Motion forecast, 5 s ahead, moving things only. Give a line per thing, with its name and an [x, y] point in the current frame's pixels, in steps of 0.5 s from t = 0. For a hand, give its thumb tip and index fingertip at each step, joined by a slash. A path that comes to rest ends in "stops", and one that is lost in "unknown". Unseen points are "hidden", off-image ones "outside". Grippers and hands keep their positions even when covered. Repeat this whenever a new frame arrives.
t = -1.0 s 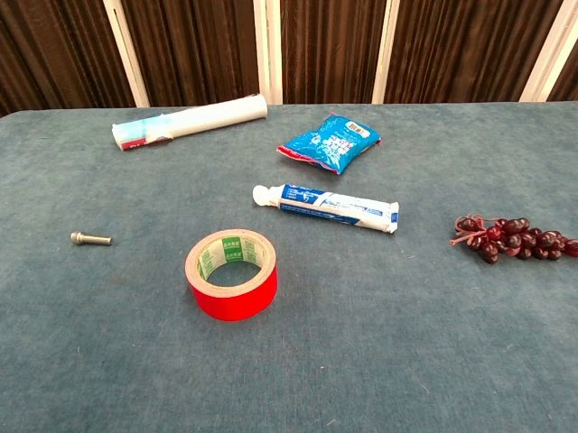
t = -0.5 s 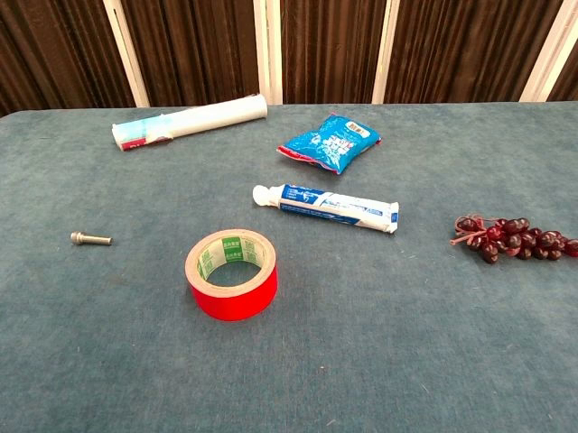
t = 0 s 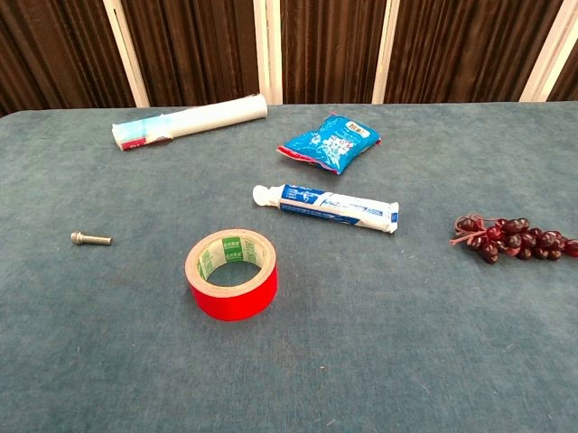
silver metal bolt: [91, 239] [91, 239] [91, 239] [91, 239] [91, 239] [91, 239] [91, 239] [92, 234] [100, 228] [106, 215] [107, 218]
left robot hand: outside outside [29, 218]/[60, 182] [78, 243]/[101, 212] [96, 250]/[111, 225] [101, 251]/[110, 232] [105, 249]/[110, 237] [104, 240]/[108, 229] [102, 229]/[104, 217] [99, 212]/[98, 199] [101, 215]/[100, 204]

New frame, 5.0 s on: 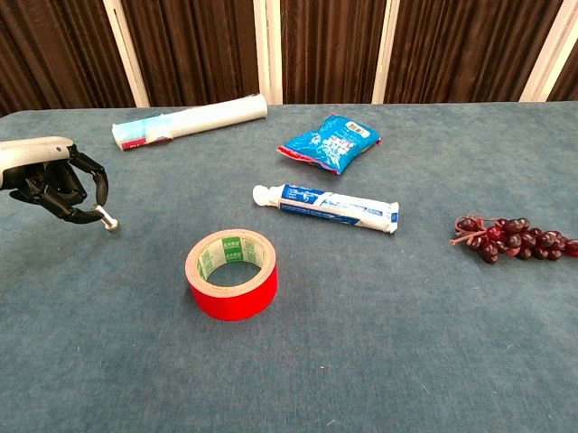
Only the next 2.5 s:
left robot hand: [101, 215]/[100, 204] [104, 214]/[103, 202] [111, 215]/[115, 198] [117, 217]/[135, 184] [32, 155]/[54, 106] outside

